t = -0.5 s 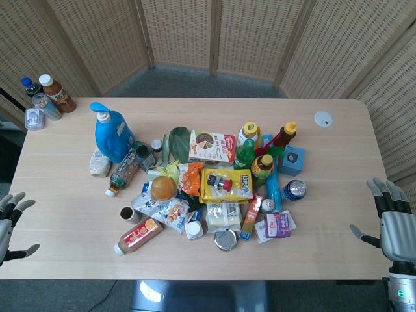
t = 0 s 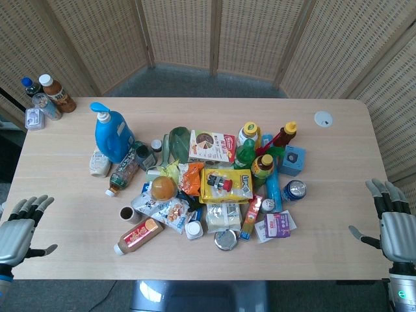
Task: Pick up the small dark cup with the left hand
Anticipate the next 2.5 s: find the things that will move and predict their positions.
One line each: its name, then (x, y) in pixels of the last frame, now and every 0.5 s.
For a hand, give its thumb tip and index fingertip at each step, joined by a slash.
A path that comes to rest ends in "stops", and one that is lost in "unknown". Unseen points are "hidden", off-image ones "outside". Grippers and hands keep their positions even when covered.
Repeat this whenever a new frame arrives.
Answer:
small dark cup: (130, 215) (130, 215) (130, 215) (129, 215) (122, 210) (101, 197)
left robot hand: (57, 246)/(54, 198) (103, 239)/(98, 196) (124, 231)/(116, 189) (131, 227)/(125, 190) (127, 218)/(121, 200) (108, 205)/(101, 189)

